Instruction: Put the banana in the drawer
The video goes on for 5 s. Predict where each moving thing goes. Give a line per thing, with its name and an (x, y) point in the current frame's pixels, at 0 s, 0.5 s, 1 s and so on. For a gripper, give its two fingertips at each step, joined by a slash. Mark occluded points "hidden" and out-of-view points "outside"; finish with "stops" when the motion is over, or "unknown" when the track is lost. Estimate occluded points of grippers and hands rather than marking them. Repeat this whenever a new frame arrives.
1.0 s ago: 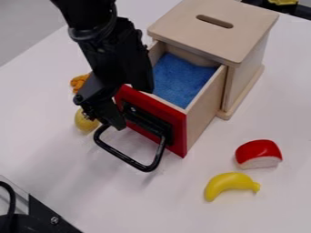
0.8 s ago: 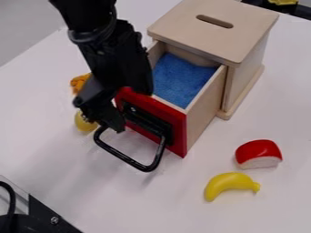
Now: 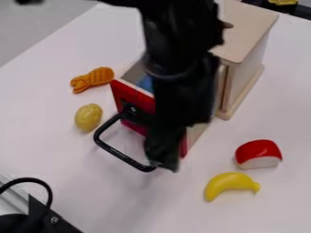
yellow toy banana: (232, 185) (232, 185) (232, 185) (232, 185) (231, 187) (230, 186) (231, 162) (209, 112) (182, 74) (166, 68) (167, 84)
black robot gripper: (164, 168)/(175, 132) (191, 177)/(199, 143) (209, 190)/(213, 156) (224, 202)/(225, 168) (224, 204)/(225, 176) (225, 195)/(226, 179) (225, 171)/(227, 155) (204, 122)/(206, 106) (178, 83)/(180, 67) (164, 78)/(166, 62) (165, 94)/(167, 77)

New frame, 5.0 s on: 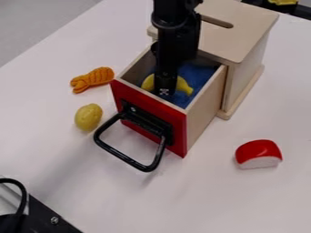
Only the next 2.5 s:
yellow toy banana: (167, 84) (168, 90) stops
black robot gripper: (165, 94)/(167, 77) (166, 100)/(168, 80) (166, 101)/(170, 73) (163, 81)/(166, 54) (162, 70)/(165, 44) (162, 65)/(165, 39)

